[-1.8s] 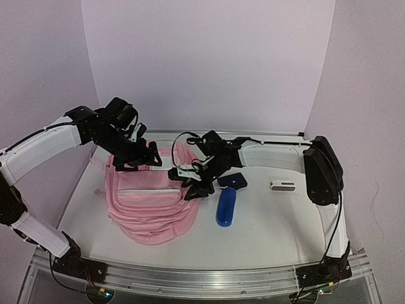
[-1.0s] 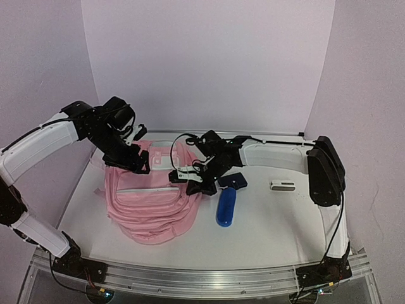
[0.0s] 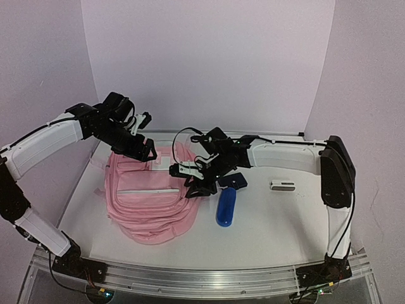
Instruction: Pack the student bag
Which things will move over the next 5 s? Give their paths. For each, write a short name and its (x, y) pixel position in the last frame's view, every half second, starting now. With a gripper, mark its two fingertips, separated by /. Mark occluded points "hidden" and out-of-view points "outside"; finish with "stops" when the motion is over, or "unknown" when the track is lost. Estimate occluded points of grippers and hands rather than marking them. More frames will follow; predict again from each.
pink backpack: (153, 191) (153, 191) (153, 191) (161, 184) (161, 184) (161, 184) (161, 184) (162, 184) (162, 185) (163, 183) (164, 181)
left gripper: (144, 161)/(156, 158) (143, 161)/(155, 159) (134, 167)/(146, 164) (160, 158)/(172, 158) (181, 153)/(188, 153) (179, 156)/(186, 155) (179, 157)/(186, 156) (180, 159)/(187, 157) (178, 163)/(182, 161) (179, 161)/(183, 159) (178, 158)/(182, 156)
right gripper: (186, 197)/(184, 185) (184, 202)/(182, 190) (181, 199)/(180, 196) (200, 174)/(199, 171) (201, 176)/(201, 174) (202, 178)/(201, 176) (204, 182)/(202, 179) (204, 185)/(203, 182) (204, 184)/(203, 181) (193, 195)/(191, 192) (180, 203)/(179, 199)

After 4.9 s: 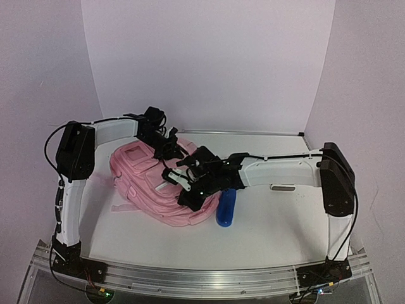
left gripper: (180, 159)/(184, 157) (167, 155)/(175, 151) (154, 150)/(167, 144) (154, 176)/(166, 172) (156, 200)/(167, 199) (159, 202)/(167, 201) (149, 197)/(155, 196) (148, 182)/(156, 180) (157, 177)/(167, 177) (164, 175)/(174, 176) (173, 177)/(183, 178)
right gripper: (180, 205)/(178, 201) (184, 190)/(186, 182) (188, 176)/(193, 162) (191, 166)/(195, 156) (193, 170)/(196, 163) (193, 178)/(196, 171) (195, 181)/(197, 174) (202, 180)/(205, 173) (262, 177)/(266, 171) (283, 185)/(286, 178) (286, 191)/(288, 183)

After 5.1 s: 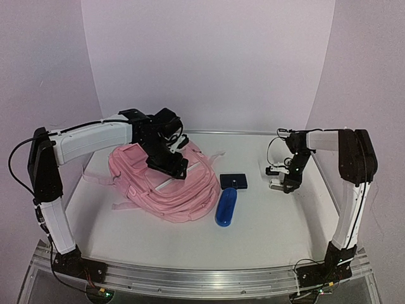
white stapler: (282, 186) (282, 179) (279, 174) (262, 164) (228, 152) (197, 164) (175, 166) (175, 166) hidden hidden hidden
left gripper: (177, 178)/(185, 179) (179, 184)/(185, 185) (180, 186)/(185, 187) (175, 173)/(182, 174) (171, 153)/(176, 152) (175, 148)/(180, 146) (171, 145)/(177, 144) (172, 149)/(178, 148) (156, 165)/(164, 163) (139, 182)/(151, 178) (141, 187)/(154, 181)
right gripper: (286, 193)/(288, 184) (286, 188)/(288, 179) (283, 182)/(287, 174) (265, 173)/(269, 166) (229, 162)/(233, 155) (192, 171)/(199, 164) (189, 167)/(173, 161) (199, 166)/(185, 162) (196, 171)/(191, 166) (194, 177)/(198, 169) (195, 173)/(200, 165)

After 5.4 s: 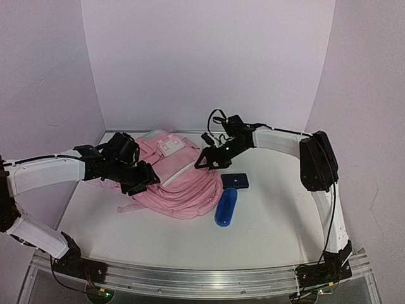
left gripper: (146, 190)/(160, 182) (145, 180)/(158, 175) (144, 171)/(156, 168) (146, 188)/(156, 185) (150, 197)/(158, 194) (155, 203)/(162, 201) (157, 211)/(166, 212) (145, 192)/(157, 187) (155, 195)/(168, 193) (172, 200)/(179, 200) (182, 187)/(192, 186)
right gripper: (196, 168)/(201, 161) (199, 166)/(202, 161) (203, 164)/(203, 161) (204, 163)/(204, 160) (204, 163)/(204, 160) (204, 163)/(205, 161) (205, 165)/(205, 162) (205, 165)/(205, 162) (205, 165)/(205, 162) (207, 164)/(207, 161) (204, 161)/(204, 158)

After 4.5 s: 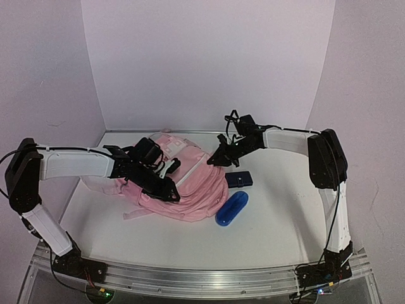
pink backpack: (175, 179) (171, 179) (167, 179) (166, 178) stops
left gripper: (173, 201)/(180, 200) (182, 187)/(192, 185) (191, 172)/(205, 170) (175, 169)/(189, 167) (157, 166)/(170, 164) (143, 163)/(156, 161) (140, 161)/(153, 159) (138, 161)/(152, 159) (137, 161)/(151, 158) (138, 175)/(148, 170) (138, 181)/(153, 182)
right gripper: (208, 164)/(208, 161) (204, 161)/(204, 158) (200, 158)/(201, 155) (193, 168)/(193, 164) (184, 180)/(183, 175) (178, 192)/(177, 187) (177, 202)/(175, 197) (177, 204)/(175, 200) (178, 204)/(176, 201) (181, 199)/(179, 196) (183, 199)/(182, 196)

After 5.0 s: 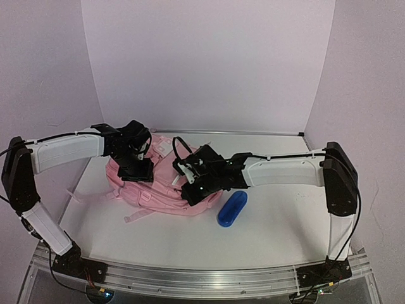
pink backpack: (164, 177) (164, 177) (162, 177) (159, 176) (155, 176) stops
left gripper: (138, 181)/(153, 182) (136, 189)/(150, 183) (131, 191)/(143, 182) (123, 186)/(131, 181) (114, 181)/(118, 179) stops
right gripper: (183, 199)/(182, 196) (183, 199)/(182, 196) (186, 196)/(185, 193) (193, 190)/(192, 187) (200, 184)/(199, 181) (186, 191)/(186, 186) (177, 195)/(177, 190) (176, 194)/(175, 191) (175, 195)/(173, 192) (173, 197)/(171, 193) (181, 191)/(180, 188)

